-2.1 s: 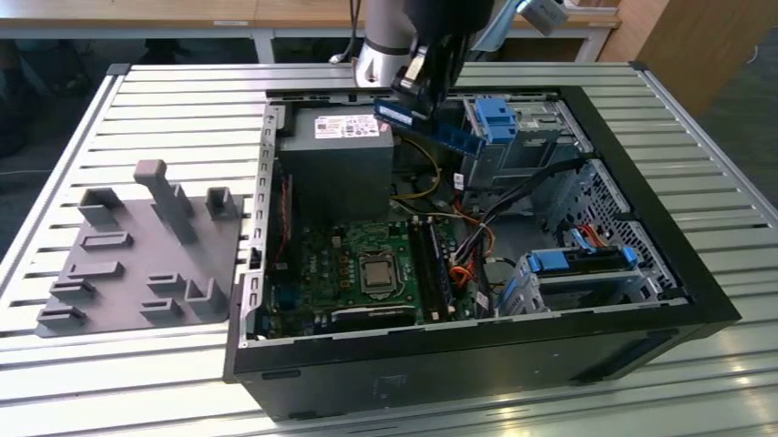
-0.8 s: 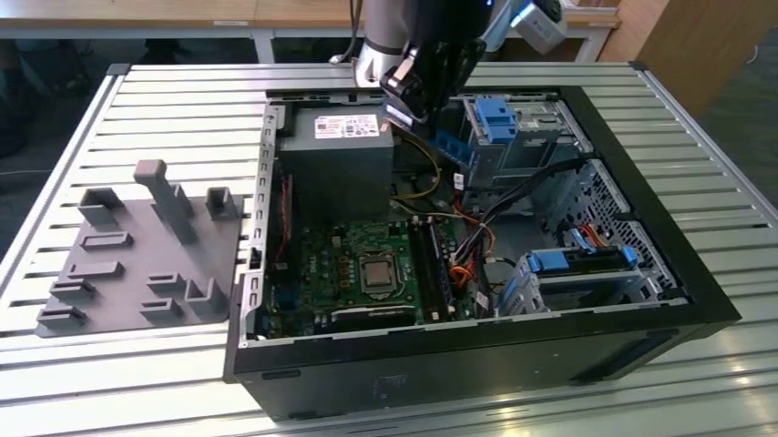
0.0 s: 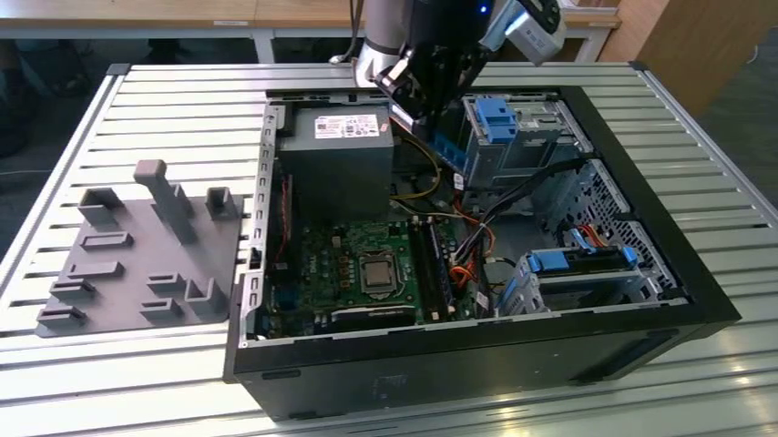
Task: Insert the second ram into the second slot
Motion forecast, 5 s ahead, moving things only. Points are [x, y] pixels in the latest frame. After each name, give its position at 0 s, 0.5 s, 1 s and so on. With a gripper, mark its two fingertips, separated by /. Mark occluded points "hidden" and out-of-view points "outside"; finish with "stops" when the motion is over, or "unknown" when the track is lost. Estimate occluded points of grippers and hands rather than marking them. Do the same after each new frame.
blue RAM stick: [427, 135] [427, 137] [427, 138] [427, 140] [427, 142] [427, 144] [427, 150] [428, 156] [430, 163] [432, 171] [432, 180]
gripper: [428, 134]/[425, 136] [428, 136]/[426, 137] [429, 138]/[426, 139] [429, 140]/[426, 141] [430, 142]/[426, 142] [430, 144]/[426, 144] [431, 148]/[427, 149] [432, 153]/[428, 154] [432, 159]/[428, 159] [434, 169]/[430, 169] [435, 177]/[431, 177]

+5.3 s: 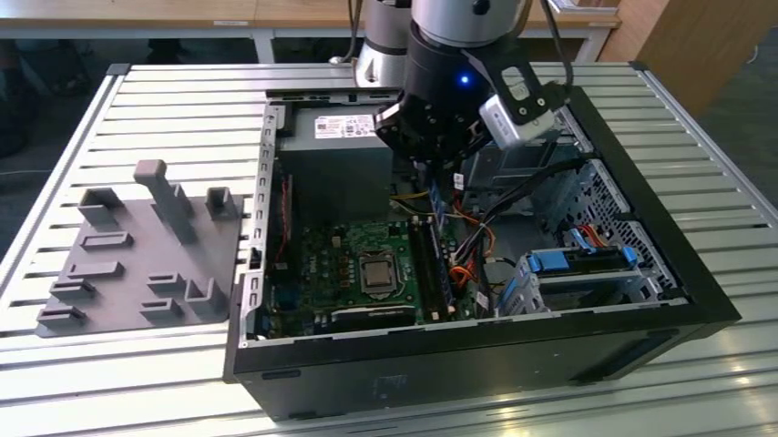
blue RAM stick: [433, 185] [433, 193] [432, 202] [432, 211] [432, 220] [431, 227] [431, 234] [432, 239] stops
gripper: [434, 180]/[430, 181] [433, 186]/[429, 186] [432, 191]/[428, 192] [431, 200]/[428, 200] [430, 206]/[427, 206] [429, 211]/[426, 211] [429, 217]/[425, 218] [429, 223]/[425, 224] stops

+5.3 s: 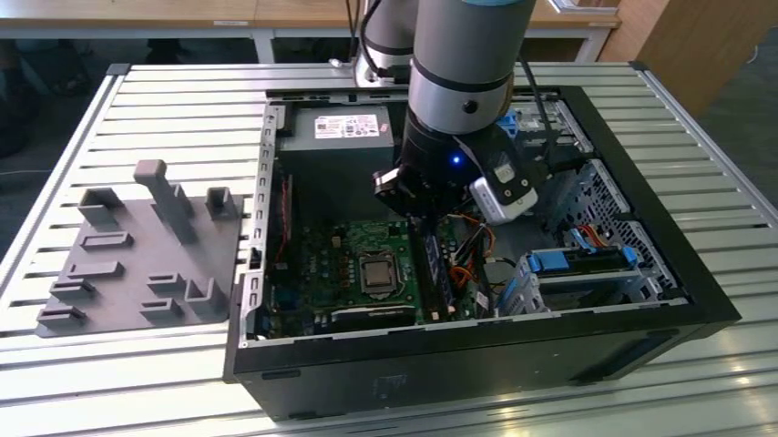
blue RAM stick: [432, 245] [432, 249] [431, 253] [430, 256] [429, 258] [429, 259] stops
gripper: [429, 229]/[426, 230] [429, 233]/[425, 233] [428, 237]/[425, 237] [427, 241]/[424, 241] [427, 248]/[424, 248] [427, 249]/[424, 249] [427, 249]/[423, 250] stops

